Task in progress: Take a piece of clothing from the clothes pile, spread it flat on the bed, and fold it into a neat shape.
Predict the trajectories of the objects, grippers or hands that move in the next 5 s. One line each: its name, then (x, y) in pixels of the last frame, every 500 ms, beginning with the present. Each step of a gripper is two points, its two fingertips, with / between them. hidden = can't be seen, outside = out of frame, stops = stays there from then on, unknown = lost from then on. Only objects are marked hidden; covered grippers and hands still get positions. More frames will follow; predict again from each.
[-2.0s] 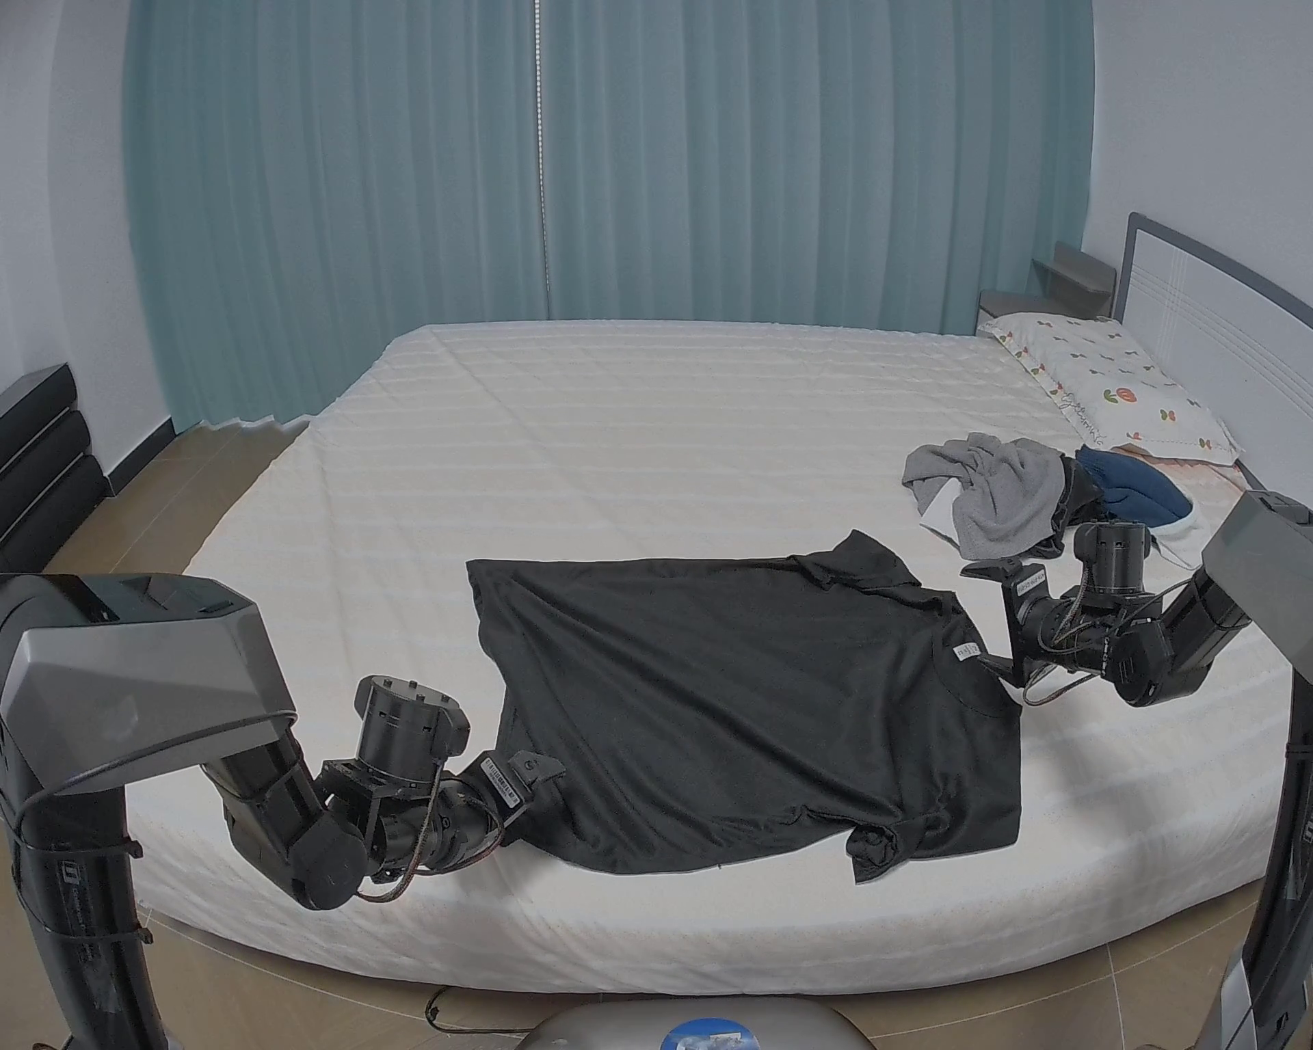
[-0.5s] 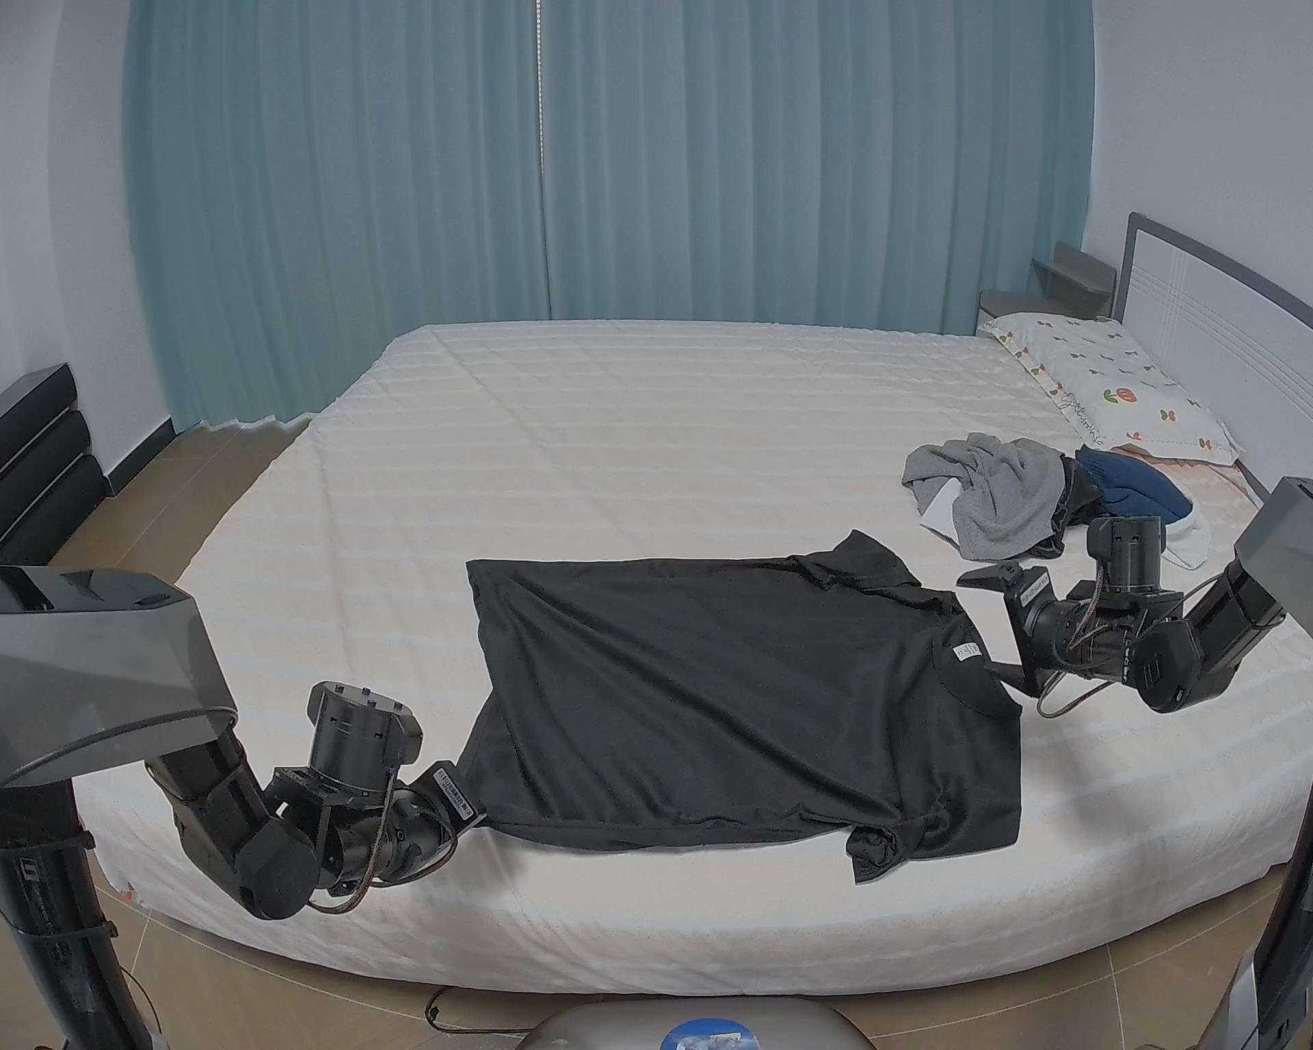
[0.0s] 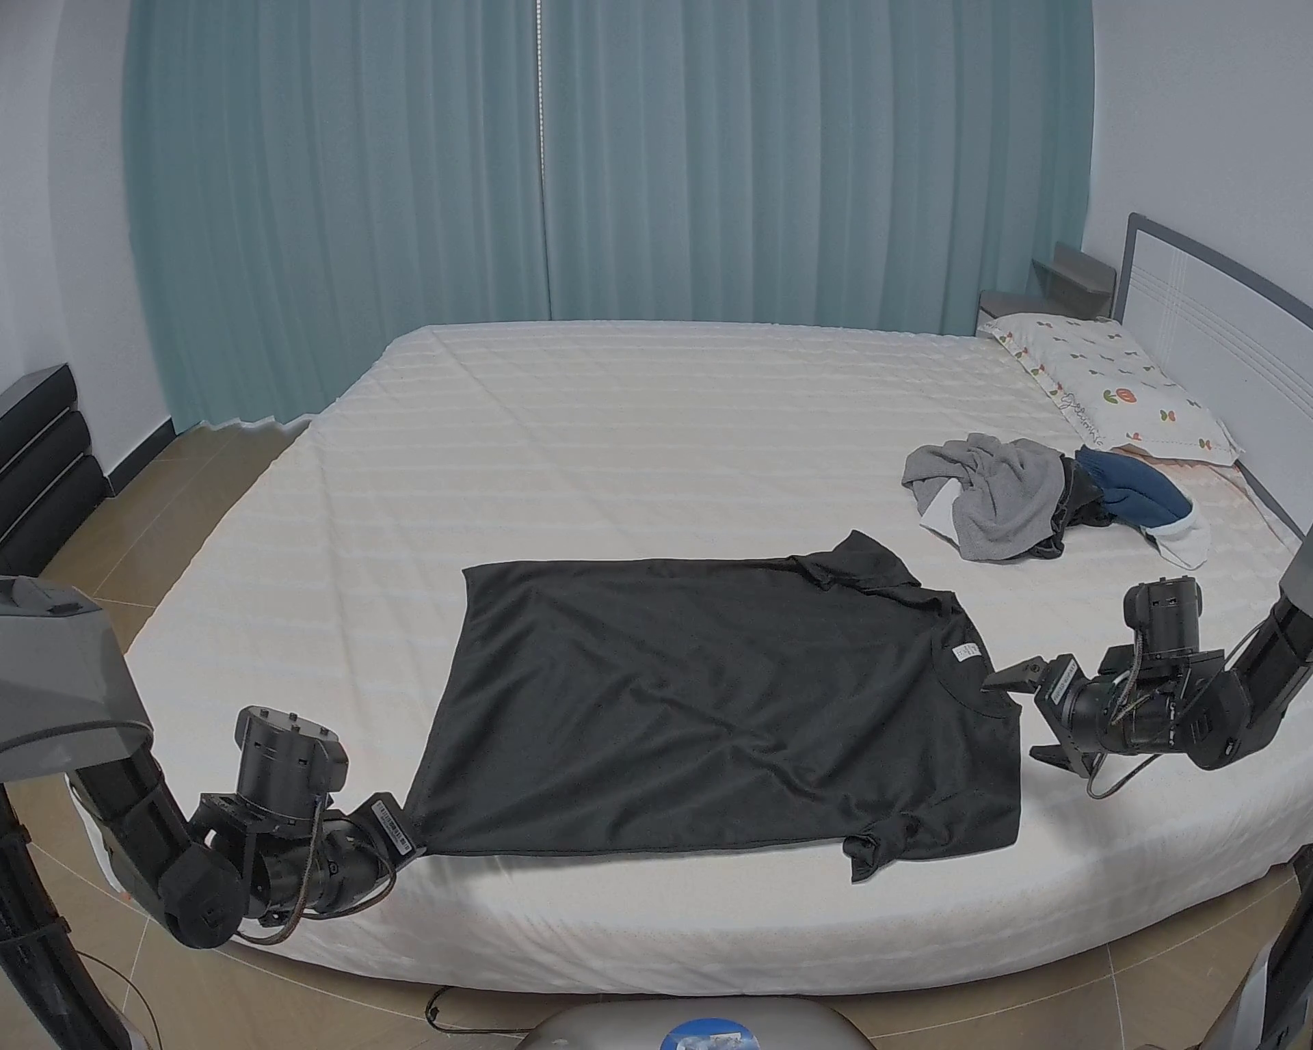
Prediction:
black T-shirt: (726, 712) (719, 710) (716, 710) (716, 710) (716, 710) (713, 701) (700, 682) (681, 671) stops
robot's left gripper: (409, 845)/(414, 842) (381, 836)/(385, 833) (385, 833)/(389, 829) (389, 828)/(392, 824) (392, 833)/(396, 829) (393, 836)/(397, 832) (397, 818)/(400, 814) (399, 821)/(403, 817) (400, 829)/(404, 826) stops
robot's right gripper: (1000, 680)/(1044, 745) (1003, 730)/(1054, 785) (1007, 765)/(1010, 769) (1003, 702)/(1008, 708) (979, 729)/(1029, 770) (987, 716)/(989, 719) (970, 617)/(973, 621) (933, 598)/(938, 604) (927, 601)/(975, 654) (922, 673)/(976, 725) (883, 719)/(925, 749)

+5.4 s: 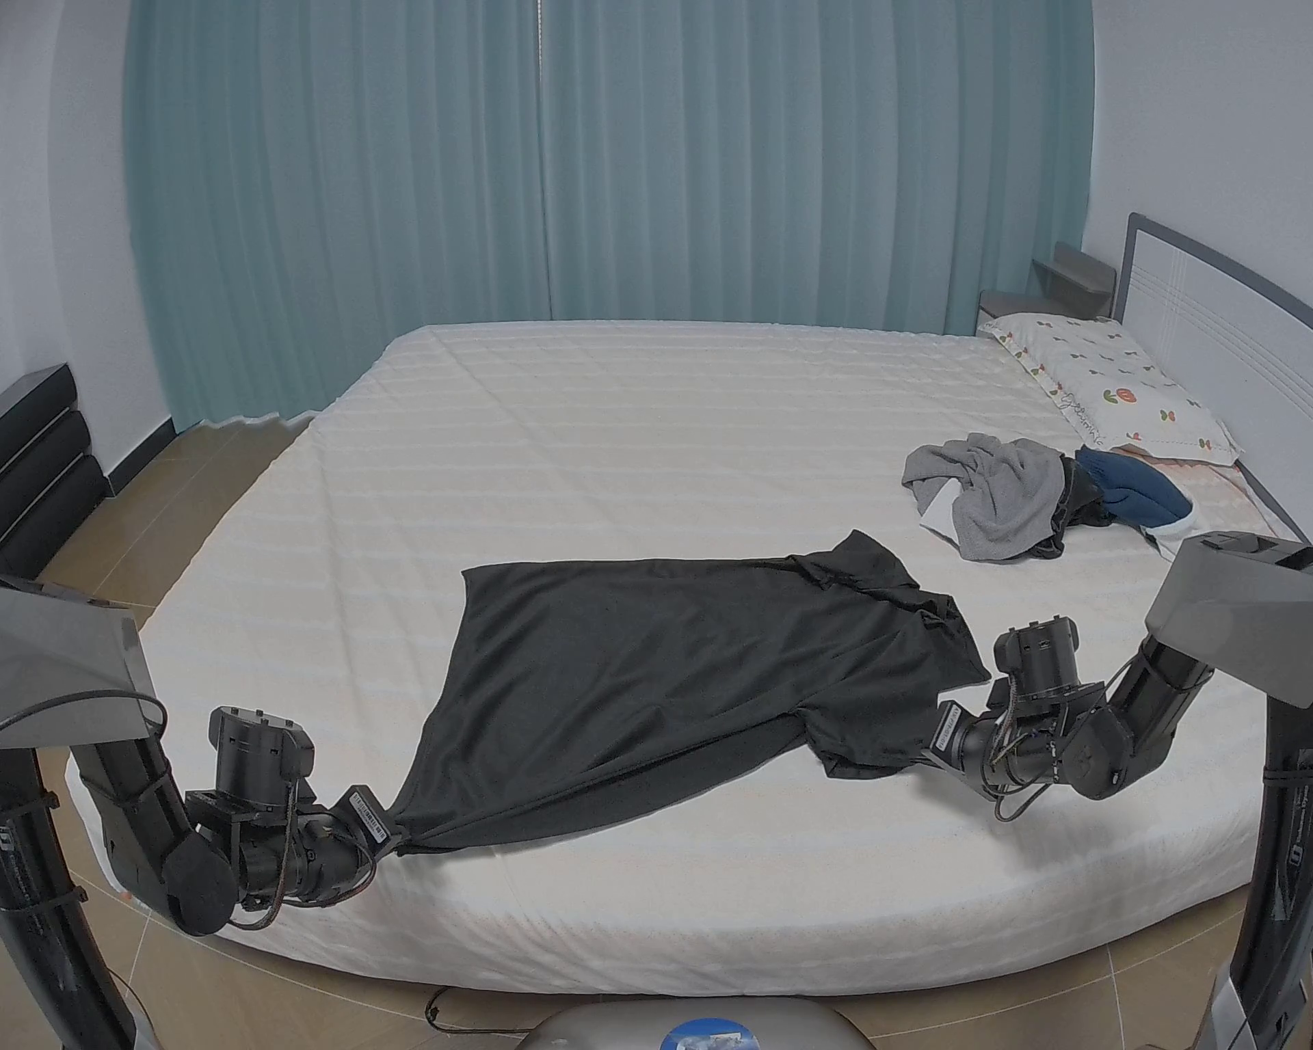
black T-shirt: (687, 677) (703, 701) (713, 719) (715, 728) (717, 737) (718, 742) (732, 746) (742, 765) (743, 779) (722, 784) (718, 785)
robot's left gripper: (402, 841)/(405, 837) (401, 854)/(406, 850) (399, 885)/(403, 882) (412, 912)/(417, 909) (378, 916)/(451, 874) (377, 879)/(441, 823) (374, 870)/(436, 812) (378, 872)/(441, 815) (380, 875)/(442, 818) (380, 854)/(440, 793) (388, 748)/(444, 679)
robot's right gripper: (923, 748)/(926, 750) (992, 818)/(996, 819) (1017, 899)/(1021, 900) (1022, 939)/(1026, 940) (984, 869)/(1054, 883) (951, 761)/(1009, 810) (932, 771)/(983, 831) (932, 778)/(983, 836) (933, 779)/(983, 837) (943, 773)/(992, 833) (946, 770)/(994, 831)

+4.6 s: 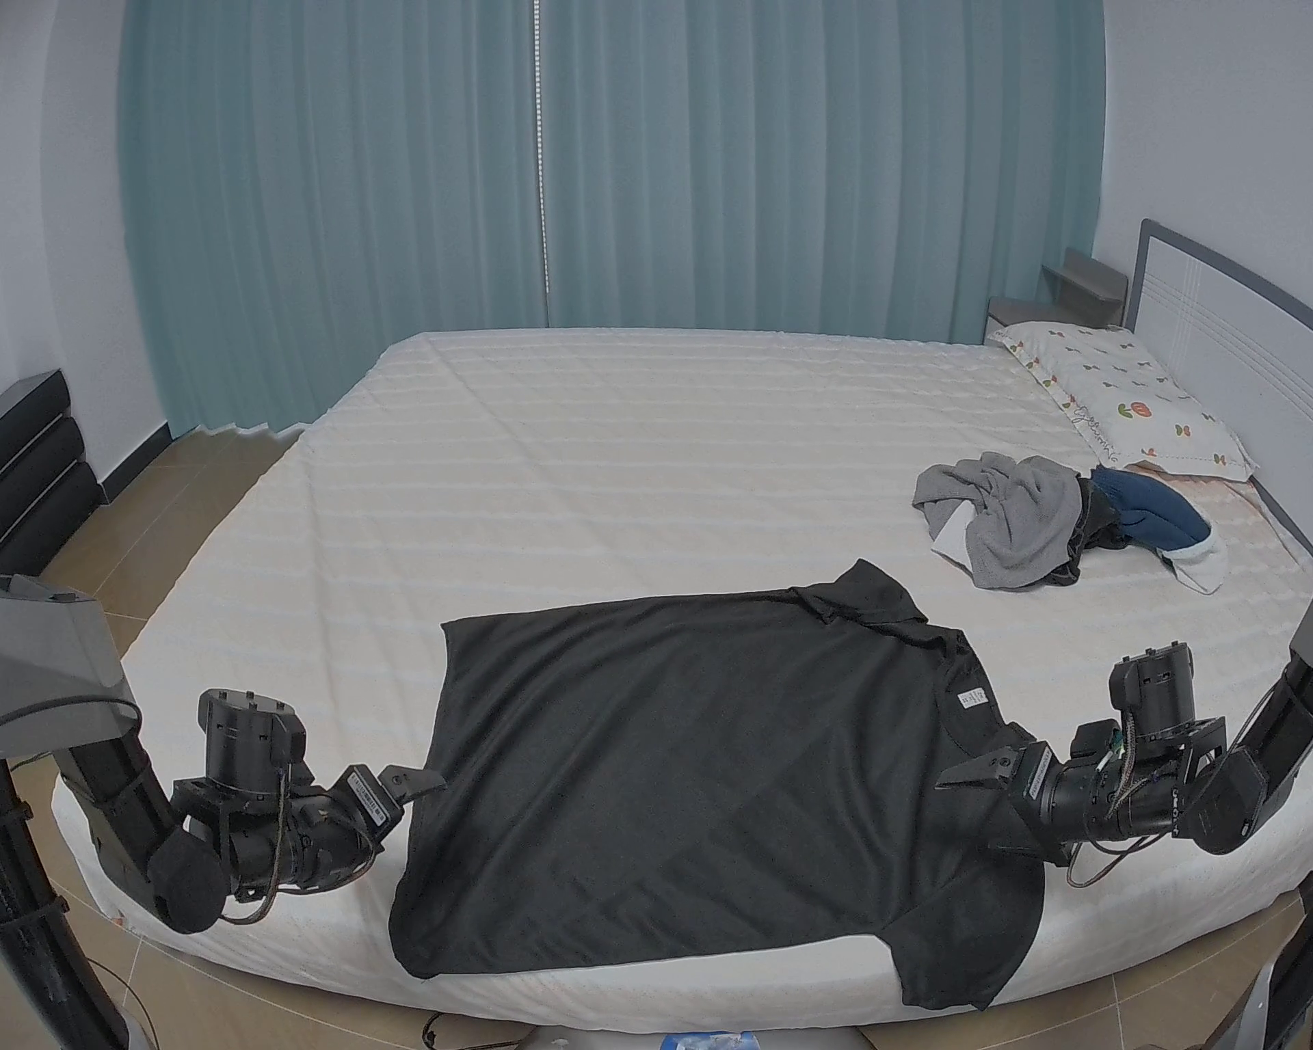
robot's left gripper: (381, 836)/(440, 773) (395, 714)/(449, 645) (423, 601)/(473, 534) (436, 644)/(483, 582) (440, 645)/(486, 584) (454, 612)/(457, 608) (441, 581)/(444, 578) (439, 585)/(448, 573) (423, 624)/(455, 556) (423, 637)/(449, 562) (422, 641)/(447, 565)
robot's right gripper: (943, 771)/(992, 831) (944, 772)/(991, 832) (939, 767)/(977, 827) (943, 727)/(965, 795) (932, 755)/(956, 822) (931, 755)/(956, 822) (931, 755)/(955, 822) (932, 755)/(957, 821) (934, 728)/(962, 795) (913, 580)/(952, 655) (859, 568)/(909, 630)

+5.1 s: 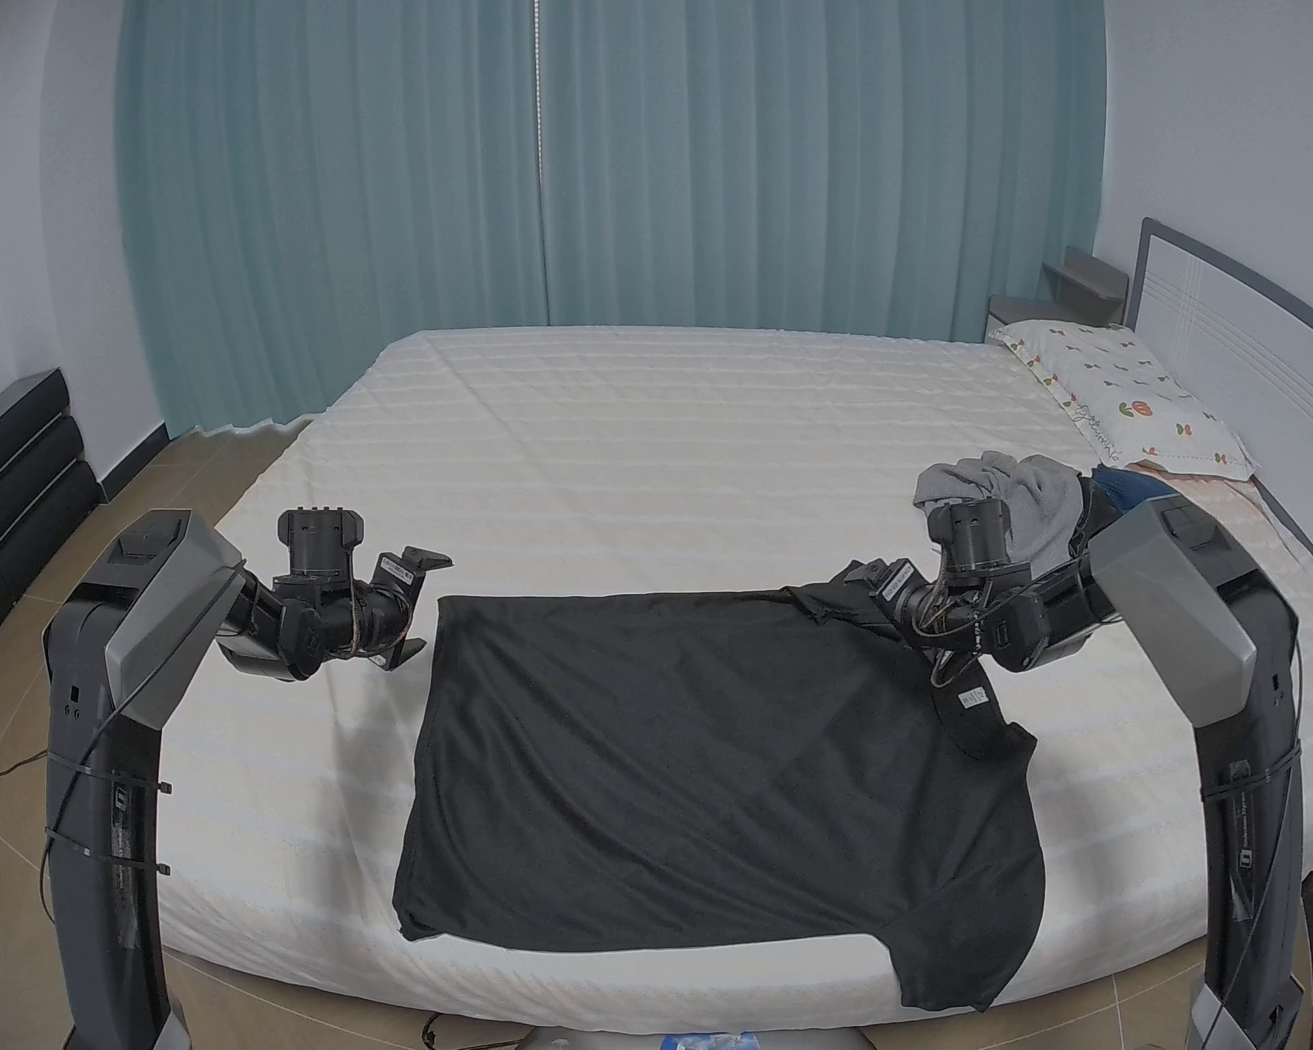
black T-shirt: (720, 775) (721, 772) (721, 770) (722, 767) (722, 767) (722, 767) (722, 767) (722, 766) (722, 765) (723, 760) (724, 749)
robot's left gripper: (420, 641)/(446, 565) (419, 642)/(448, 568) (422, 644)/(451, 570) (422, 644)/(452, 570) (421, 642)/(454, 571) (426, 633)/(461, 564) (426, 636)/(464, 571) (424, 636)/(464, 574) (430, 633)/(471, 576) (436, 596)/(439, 593) (422, 587)/(424, 584)
robot's right gripper: (850, 578)/(901, 637) (826, 575)/(877, 630) (849, 505)/(899, 549) (922, 509)/(970, 552) (936, 535)/(984, 578) (940, 555)/(987, 597) (954, 579)/(959, 583) (966, 564)/(968, 566) (965, 561)/(967, 564) (966, 555)/(969, 557) (966, 545)/(968, 547)

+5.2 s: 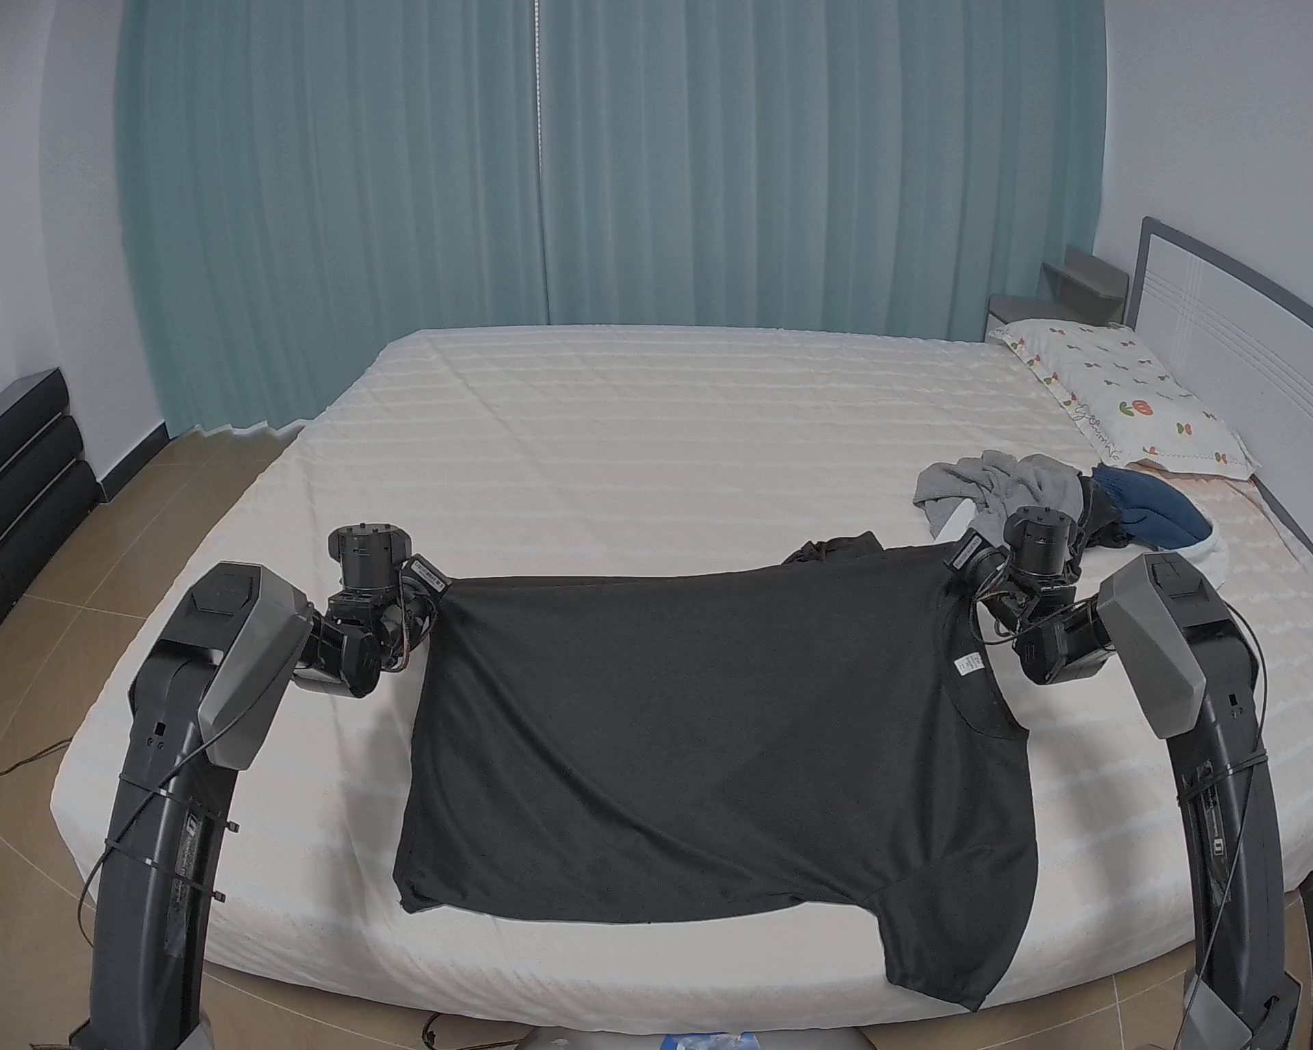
black T-shirt: (724, 744) (724, 749) (724, 751) (724, 744) (722, 728) (711, 719) (700, 711) (691, 703) stops
robot's left gripper: (425, 592)/(427, 589) (419, 615)/(448, 578) (405, 634)/(448, 575) (394, 670)/(440, 602) (393, 826)/(445, 752) (402, 836)/(449, 758) (388, 847)/(437, 773) (372, 835)/(427, 772) (373, 840)/(432, 786) (390, 836)/(394, 833) (368, 848)/(372, 846)
robot's right gripper: (967, 535)/(970, 538) (942, 544)/(974, 571) (950, 570)/(1001, 614) (955, 650)/(1006, 700) (970, 705)/(1004, 770) (984, 718)/(1015, 784) (984, 722)/(1014, 787) (979, 735)/(1010, 799) (978, 736)/(1009, 799) (977, 751)/(1014, 808) (966, 778)/(1011, 827)

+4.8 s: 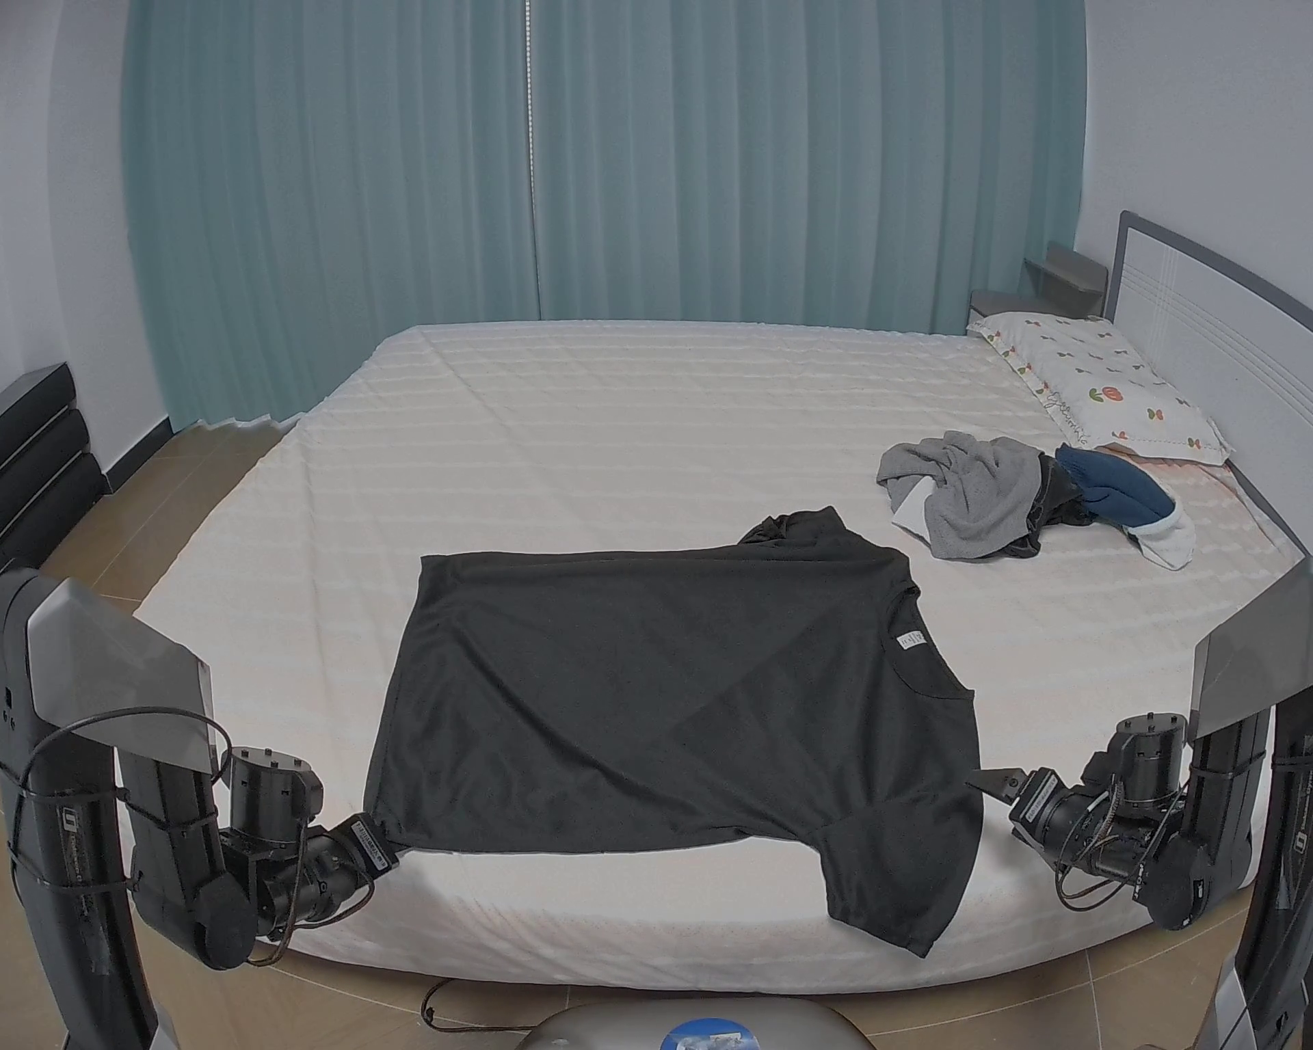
black T-shirt: (687, 703) (685, 705) (686, 706) (687, 711) (687, 719) (686, 734) (685, 748) (686, 753) (688, 753) (693, 753) (712, 753)
robot's left gripper: (376, 849)/(379, 847) (364, 846)/(368, 843) (359, 849)/(363, 847) (337, 844)/(341, 842) (317, 849)/(321, 847) (314, 873)/(318, 872) (315, 901)/(320, 901) (317, 900)/(322, 899) (293, 902)/(375, 893) (313, 856)/(384, 823) (316, 842)/(384, 804)
robot's right gripper: (972, 772)/(1016, 822) (942, 796)/(991, 841) (974, 834)/(977, 836) (1005, 833)/(1008, 834) (1017, 839)/(1020, 840) (1020, 864)/(1023, 865) (1021, 875)/(1024, 876) (1019, 881)/(1023, 881) (984, 850)/(1050, 863) (981, 829)/(1047, 846) (983, 815)/(1048, 834)

